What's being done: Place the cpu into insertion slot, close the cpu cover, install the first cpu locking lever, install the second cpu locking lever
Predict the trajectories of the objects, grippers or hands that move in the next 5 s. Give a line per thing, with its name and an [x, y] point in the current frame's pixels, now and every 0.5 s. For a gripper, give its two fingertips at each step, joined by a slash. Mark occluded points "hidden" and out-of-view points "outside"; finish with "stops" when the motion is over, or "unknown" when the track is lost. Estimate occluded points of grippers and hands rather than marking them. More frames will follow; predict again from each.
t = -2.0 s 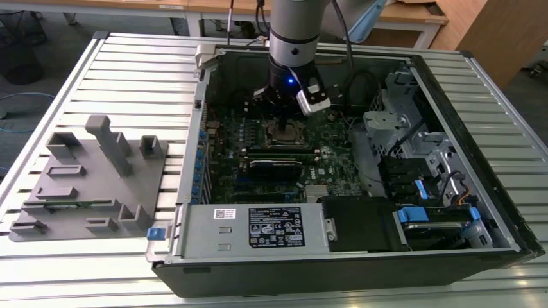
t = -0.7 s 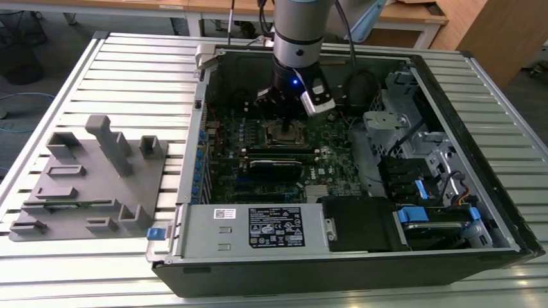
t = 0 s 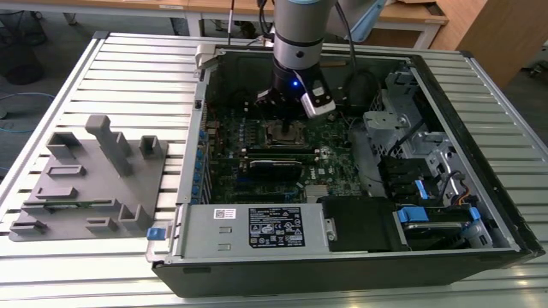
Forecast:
gripper: [286, 136]/[286, 136] [283, 136]/[283, 136] [280, 136]/[280, 136] [278, 136]/[278, 136] [275, 136]/[275, 136] stops

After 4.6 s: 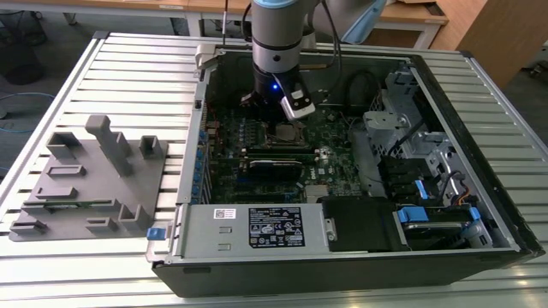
gripper: [273, 138]/[273, 138] [273, 139]/[273, 139] [273, 139]/[273, 139] [273, 140]/[273, 140] [273, 139]/[273, 139] [273, 138]/[273, 138] [273, 135]/[273, 135] [274, 132]/[274, 132] [274, 130]/[274, 130] [276, 130]/[276, 130] [281, 130]/[281, 130]

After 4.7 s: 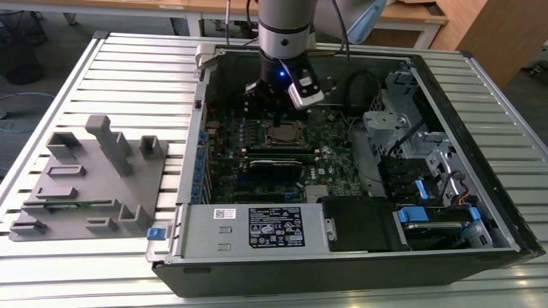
gripper: [278, 130]/[278, 130] [283, 130]/[283, 130] [287, 130]/[287, 130] [288, 131]/[288, 131] [288, 132]/[288, 132] [288, 132]/[288, 132] [288, 131]/[288, 131] [288, 129]/[288, 129] stops

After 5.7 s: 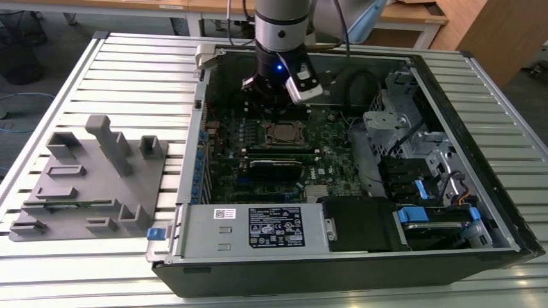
metal cpu locking lever: [265, 128] [264, 125] [263, 122] [263, 120] [262, 116] stops
gripper: [276, 127]/[276, 127] [268, 127]/[268, 127] [265, 127]/[264, 127] [265, 124]/[265, 124] [265, 121]/[265, 121] [264, 121]/[264, 121] [260, 121]/[260, 121] [255, 121]/[255, 121] stops

